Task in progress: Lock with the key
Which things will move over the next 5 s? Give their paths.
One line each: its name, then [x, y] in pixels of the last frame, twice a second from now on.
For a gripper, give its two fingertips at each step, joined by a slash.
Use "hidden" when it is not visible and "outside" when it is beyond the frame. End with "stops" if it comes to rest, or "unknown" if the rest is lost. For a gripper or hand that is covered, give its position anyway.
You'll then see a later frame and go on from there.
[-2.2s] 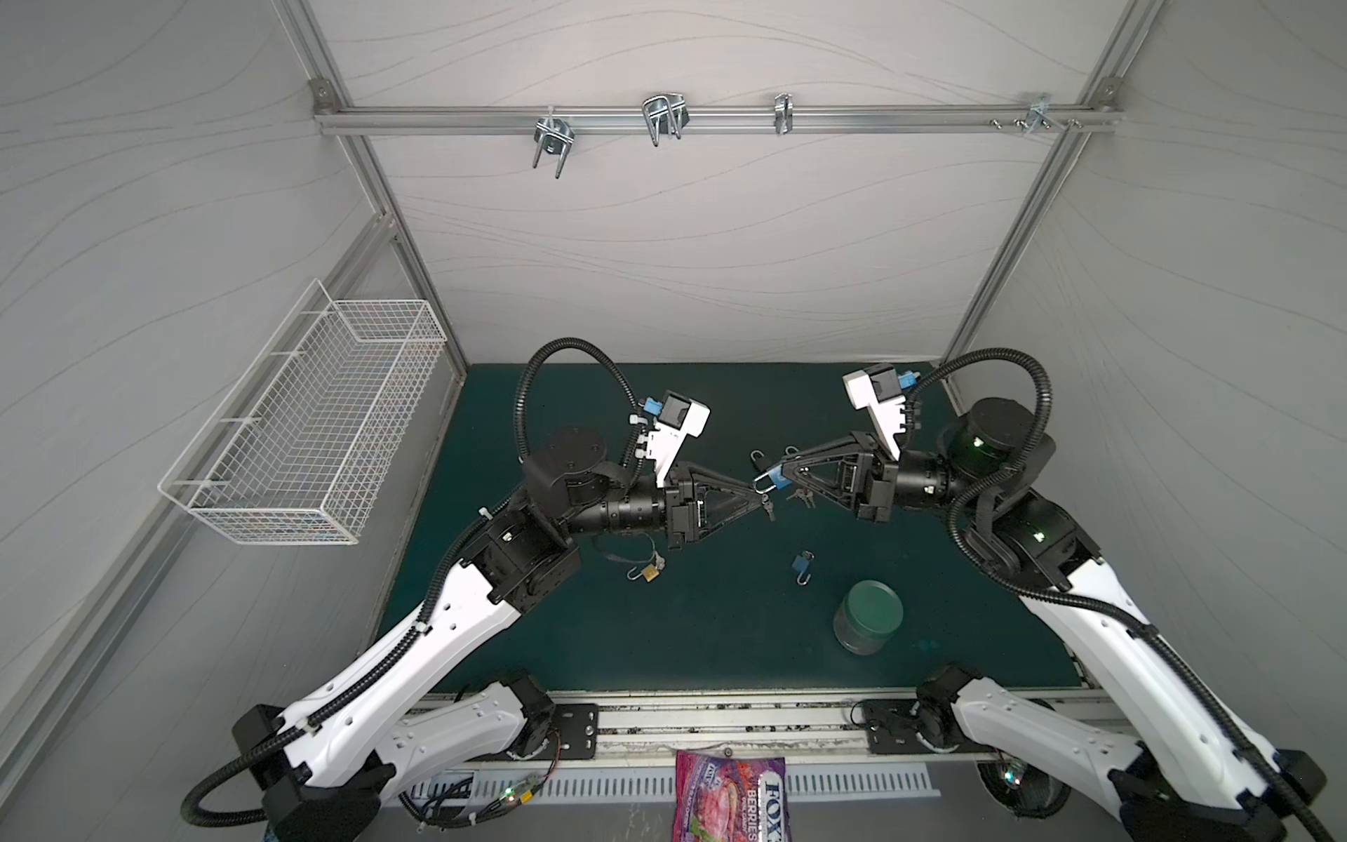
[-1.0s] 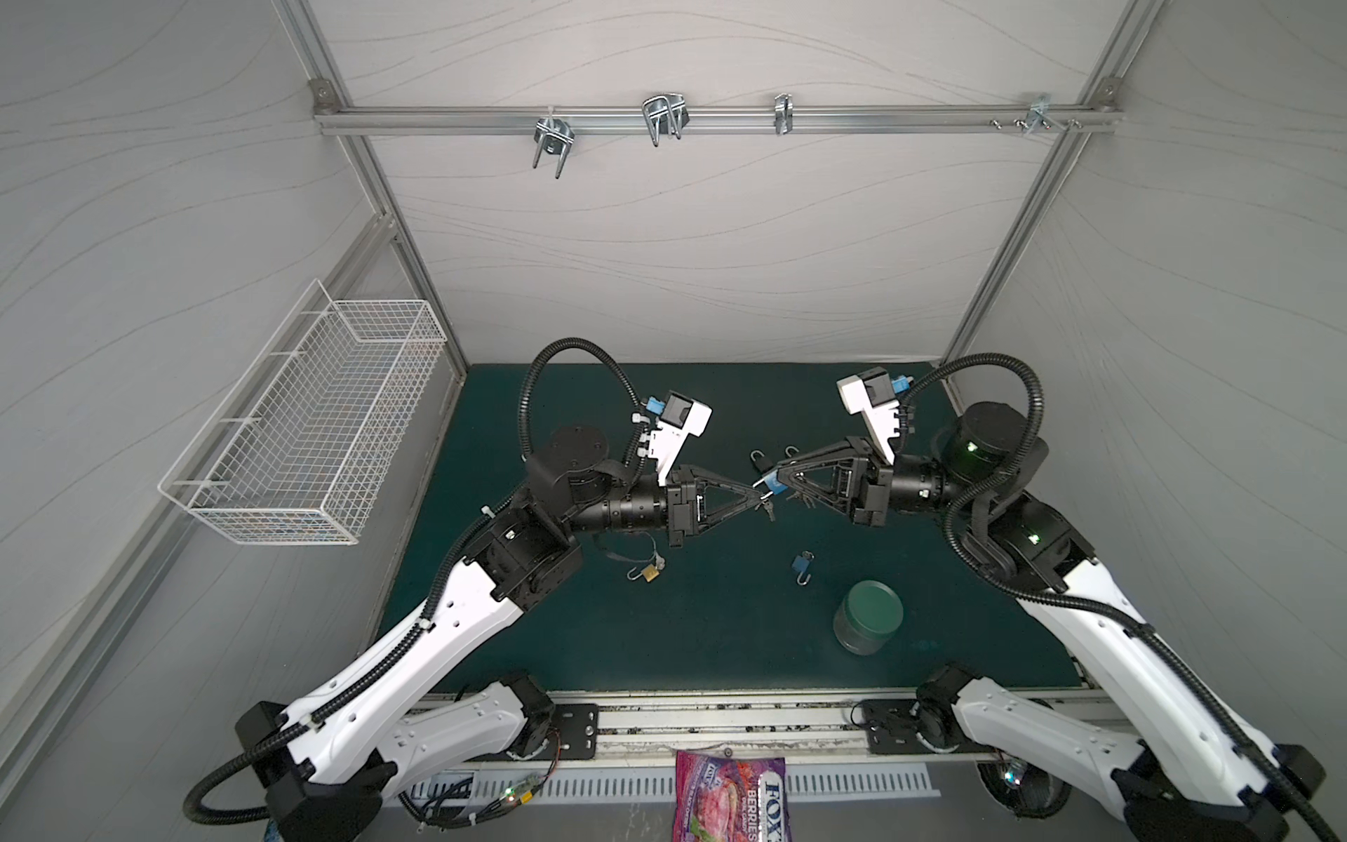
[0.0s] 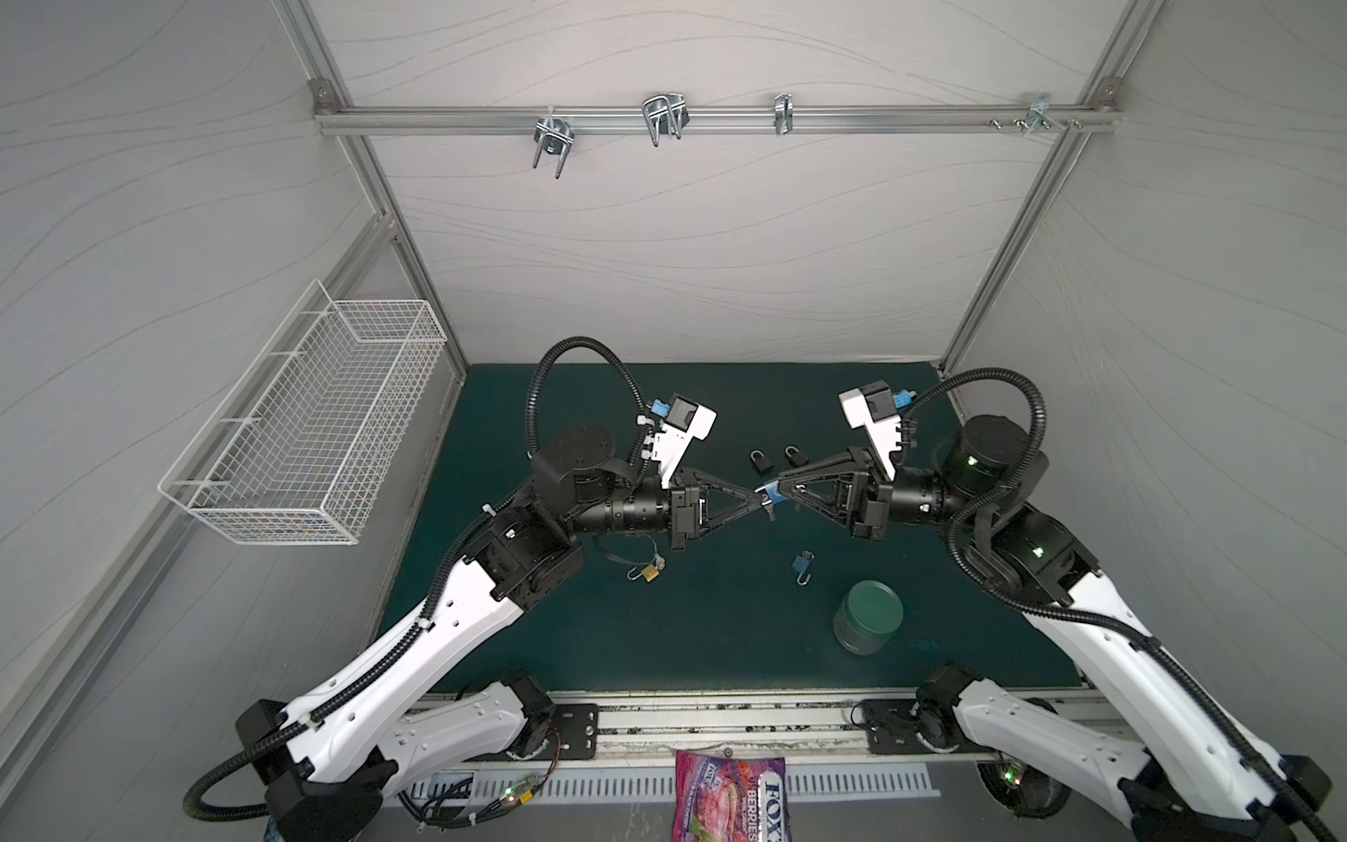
blue padlock: [768, 493] [772, 484] [772, 476] [764, 466] [756, 457] [752, 472] [748, 487] [746, 489] [745, 487] [741, 491] [730, 492]
small silver key: [787, 488] [789, 482] [791, 472] [784, 461] [777, 450] [773, 468] [769, 485] [767, 487] [766, 485] [779, 488] [793, 493]
left gripper: [760, 495]/[762, 503] [764, 478]/[768, 495] [766, 478]/[770, 490] [755, 468]/[758, 479] [743, 459]/[745, 467] [740, 472]/[741, 481] [737, 486]/[737, 494] [735, 488]/[735, 496] [733, 487]/[733, 495] [730, 490]/[730, 498] [721, 490]/[721, 498]
right gripper: [775, 482]/[779, 495] [775, 476]/[779, 488] [777, 465]/[781, 480] [780, 458]/[784, 481] [783, 450]/[787, 482] [774, 465]/[778, 495] [766, 479]/[768, 509] [766, 484]/[768, 505] [767, 485]/[770, 498] [781, 488]/[782, 496] [793, 491]/[793, 499]

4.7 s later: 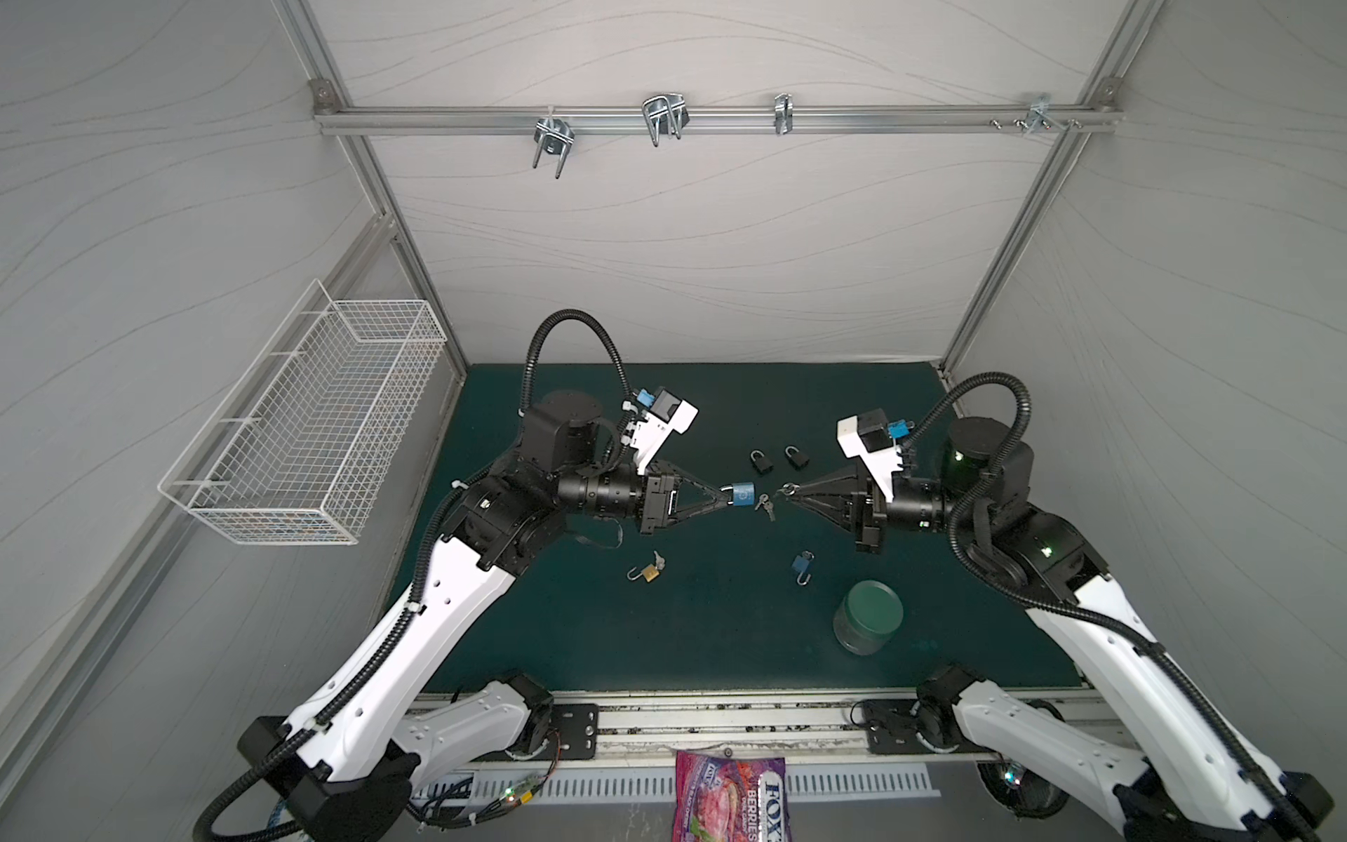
blue padlock: [739, 495] [724, 490] [689, 495] [654, 499] [642, 501] [642, 503] [645, 502] [660, 502] [705, 510] [726, 522] [734, 531]
small silver key: [787, 490] [798, 495] hidden hidden hidden [728, 524] [730, 522] [730, 522] [730, 522] hidden hidden
left gripper: [728, 493]/[728, 501] [716, 488]/[716, 497] [681, 493]/[682, 502] [647, 499]/[649, 507] [636, 501]/[638, 510] [636, 503]/[638, 512] [638, 502]/[640, 511] [654, 501]/[655, 510] [697, 506]/[697, 514] [718, 517]/[716, 526] [726, 523]/[723, 532]
right gripper: [789, 488]/[789, 497] [796, 493]/[796, 501] [773, 511]/[775, 518] [749, 530]/[755, 535] [733, 529]/[739, 533] [726, 522]/[732, 526] [735, 512]/[746, 520] [753, 505]/[771, 520] [748, 529]/[766, 542] [736, 524]/[733, 551] [732, 524]/[735, 541]

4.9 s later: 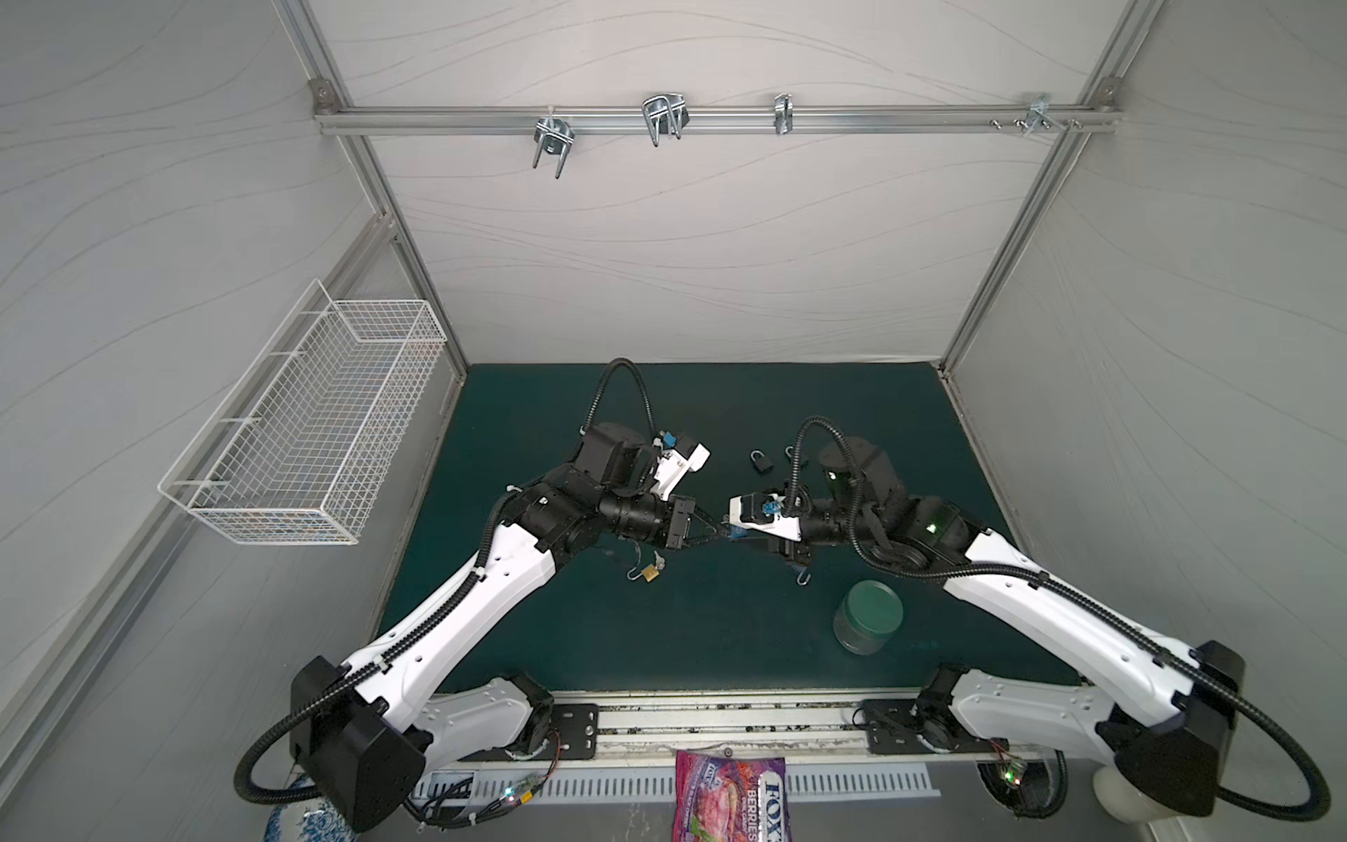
blue padlock: [735, 530] [733, 532] [733, 529] [737, 480] [718, 478] stops
left gripper: [726, 524]/[724, 533] [723, 515]/[719, 528] [716, 507]/[710, 524] [659, 508]/[656, 529] [655, 516]/[653, 537] [658, 513]/[656, 534] [659, 512]/[657, 533] [670, 523]/[668, 544] [725, 550]/[721, 571] [752, 553]/[748, 574] [757, 555]/[753, 575]
right gripper: [732, 524]/[735, 541] [732, 525]/[736, 541] [733, 523]/[737, 538] [739, 480]/[742, 490] [718, 476]/[722, 486] [719, 476]/[725, 486] [717, 476]/[728, 488] [738, 483]/[752, 497] [788, 526]/[801, 546] [799, 545]/[809, 570] [794, 552]/[806, 575]

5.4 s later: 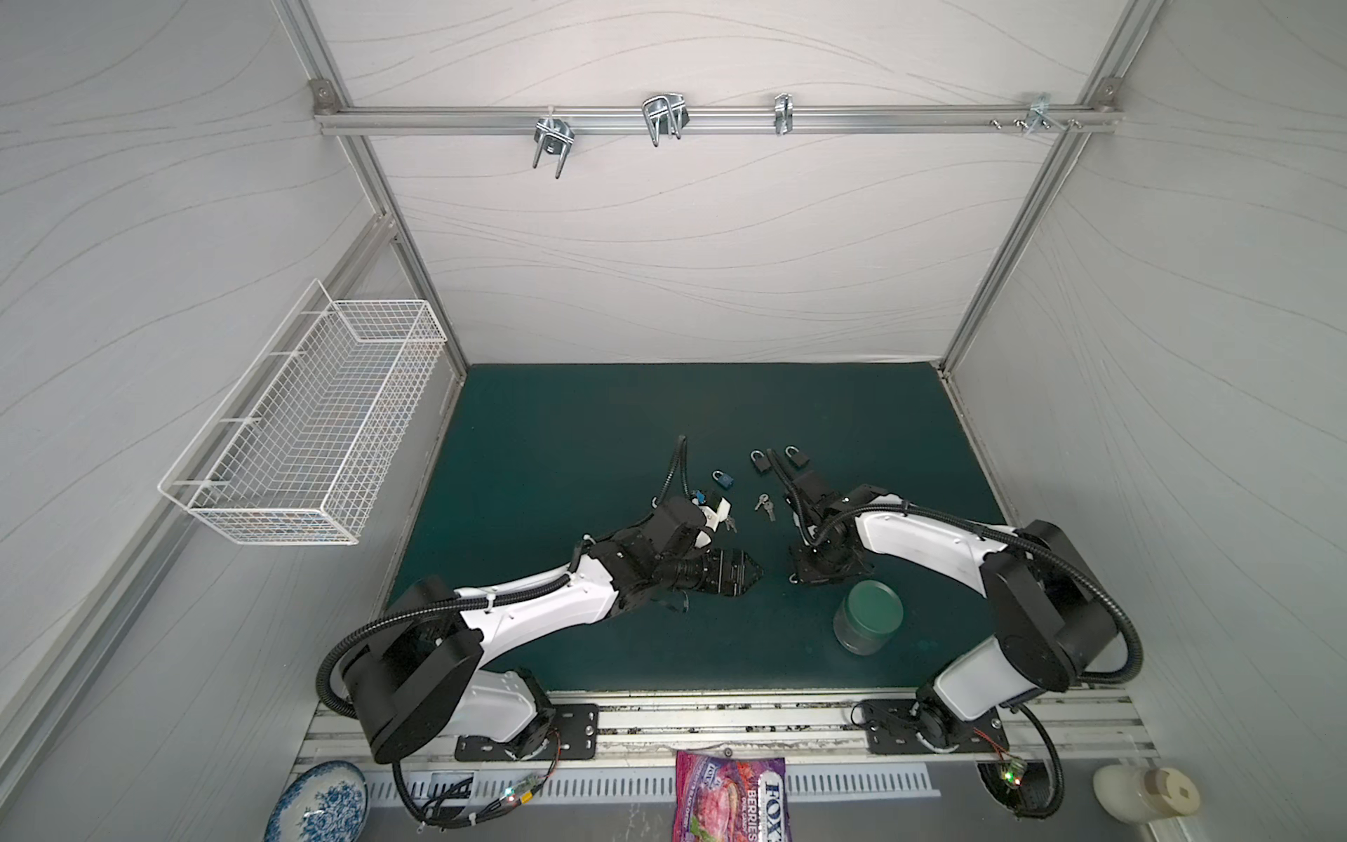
blue padlock: [800, 573] [794, 570] [794, 568] hidden hidden hidden hidden [771, 544] [748, 550] [742, 549] [737, 526]
left gripper: [760, 564]/[756, 583] [731, 549]/[727, 568] [707, 542]/[703, 561] [699, 542]/[695, 561] [700, 544]/[696, 563] [701, 542]/[698, 560] [698, 538]/[695, 556] [710, 530]/[708, 549] [737, 531]/[735, 545] [736, 528]/[733, 540] [730, 505]/[728, 517]
right gripper: [791, 560]/[802, 581] [785, 555]/[797, 575] [777, 557]/[793, 573] [773, 564]/[791, 577] [774, 570]/[790, 584] [773, 573]/[789, 587] [777, 568]/[793, 582] [772, 542]/[779, 555] [750, 548]/[754, 560] [744, 545]/[748, 558] [741, 526]/[743, 538]

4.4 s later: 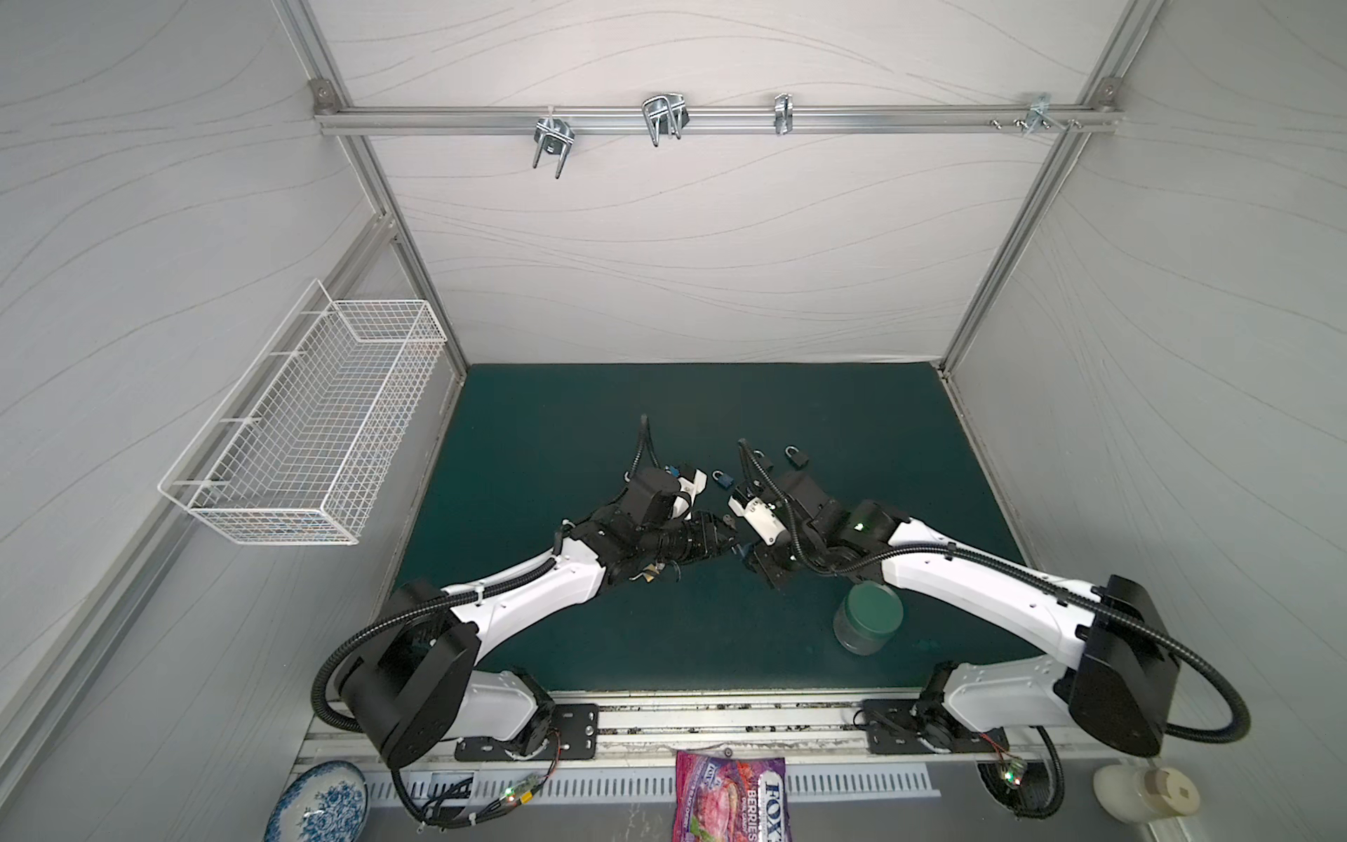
blue padlock: [743, 554] [738, 530] [733, 507] [728, 484] [726, 477] [724, 471] [721, 465] [716, 465] [720, 461] [731, 450] [720, 464]
small silver key: hidden hidden hidden [743, 497] hidden hidden hidden [732, 487] [737, 483] [749, 470] [736, 485]
left gripper: [737, 533]/[735, 545] [731, 509]/[729, 521] [725, 486]/[723, 497] [720, 463]/[718, 474] [719, 455]/[717, 465] [718, 447]/[716, 456] [717, 439]/[715, 448] [714, 436]/[712, 445] [722, 434]/[720, 443] [731, 426]/[729, 437] [719, 439]/[716, 448]
right gripper: [745, 549]/[749, 562] [742, 530]/[744, 542] [738, 510]/[738, 521] [735, 490]/[732, 501] [732, 481]/[729, 493] [730, 472]/[726, 484] [727, 465]/[723, 478] [724, 463]/[720, 478] [729, 458]/[725, 473] [740, 446]/[738, 461] [761, 463]/[755, 493]

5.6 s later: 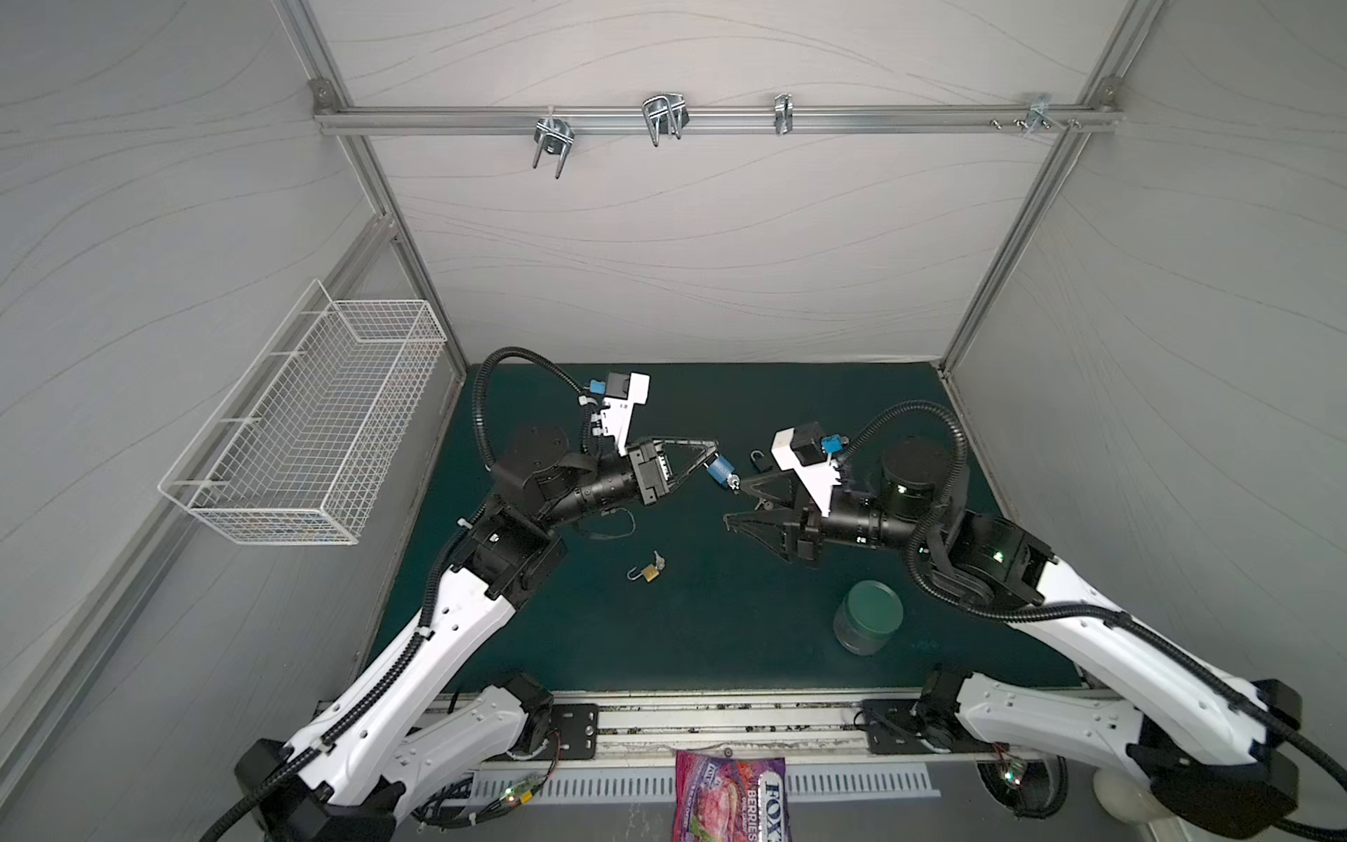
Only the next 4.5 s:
blue padlock: [720, 467] [720, 467] [718, 467] [699, 454] [678, 461] [653, 499] [627, 537] stops
small silver key: [735, 484] [735, 480] [732, 480] [736, 489] [739, 495] hidden hidden hidden [692, 530] [691, 530]
left gripper: [716, 442]/[714, 450] [718, 442]/[716, 448] [716, 440]/[714, 448] [697, 431]/[695, 439] [676, 441]/[673, 450] [649, 482]/[647, 490] [623, 522]/[621, 530] stops
right gripper: [739, 482]/[724, 518] [735, 476]/[730, 486] [735, 476]/[730, 488] [740, 485]/[737, 495] [739, 501]/[738, 509] [728, 526]/[732, 534] [718, 552]/[726, 560] [701, 537]/[707, 543] [690, 528]/[699, 535] [704, 518]/[718, 531]

